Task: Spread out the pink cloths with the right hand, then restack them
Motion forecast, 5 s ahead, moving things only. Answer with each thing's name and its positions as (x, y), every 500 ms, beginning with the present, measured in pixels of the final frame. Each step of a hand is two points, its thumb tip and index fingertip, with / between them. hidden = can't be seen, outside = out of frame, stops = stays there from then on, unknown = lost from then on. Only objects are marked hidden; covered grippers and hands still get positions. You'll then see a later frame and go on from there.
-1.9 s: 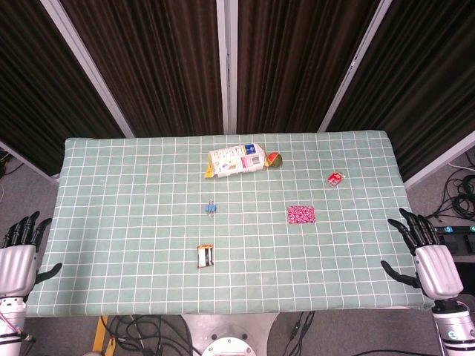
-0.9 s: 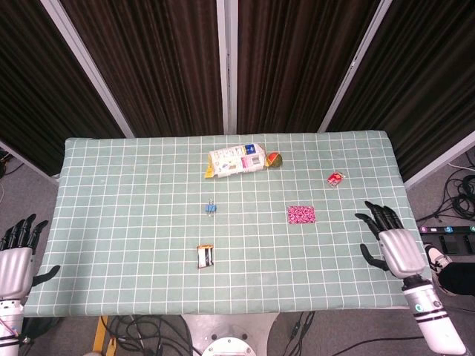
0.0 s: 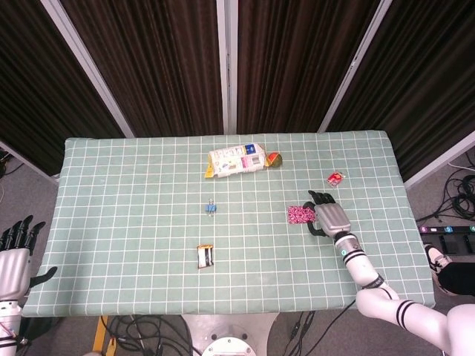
pink patterned cloth: (301, 214) (301, 214) (305, 232) (308, 243) stops
pink patterned cloth: hidden hidden hidden (302, 221) (302, 221) (299, 222) (292, 221) (289, 221) (286, 223) (276, 226) (270, 228)
right robot hand: (309, 222)/(304, 207) (301, 217)/(299, 207) (307, 236)/(304, 225) (314, 240)/(311, 230) (319, 229)/(317, 220) (309, 229)/(307, 220) (289, 233)/(287, 223) (305, 229)/(303, 219) (301, 230)/(300, 220) (292, 232)/(290, 223) (295, 231)/(292, 211)

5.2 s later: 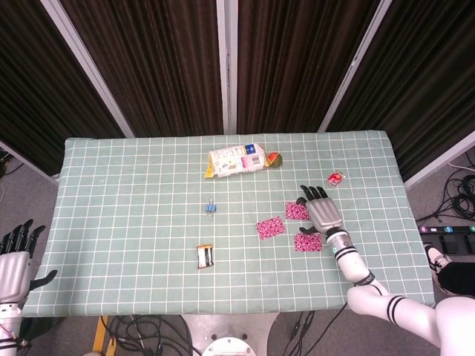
pink patterned cloth: (270, 228) (270, 228) (270, 228) (270, 228) (270, 228) (270, 228) (270, 228) (270, 228) (270, 228) (271, 228) (281, 231)
pink patterned cloth: (298, 211) (298, 211) (298, 211) (298, 211) (307, 239) (307, 242) stops
right robot hand: (300, 228)/(297, 202) (297, 221)/(295, 197) (296, 221)/(295, 202) (297, 220)/(295, 202) (308, 248)/(304, 229) (309, 251)/(305, 232) (306, 251)/(301, 230) (286, 241)/(279, 217) (275, 238)/(265, 217) (278, 237)/(268, 218) (289, 239)/(280, 221)

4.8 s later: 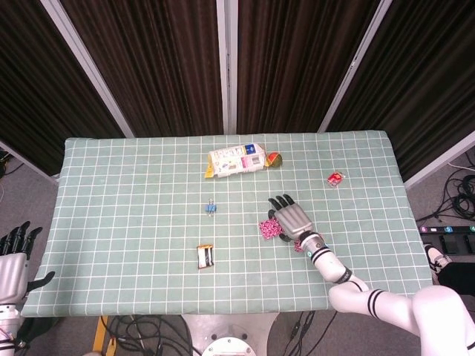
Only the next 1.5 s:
pink patterned cloth: (272, 228) (295, 237) (308, 242) (308, 243)
right robot hand: (280, 235)/(270, 217) (302, 245)/(295, 226) (315, 252)/(309, 232) (315, 253)/(308, 232)

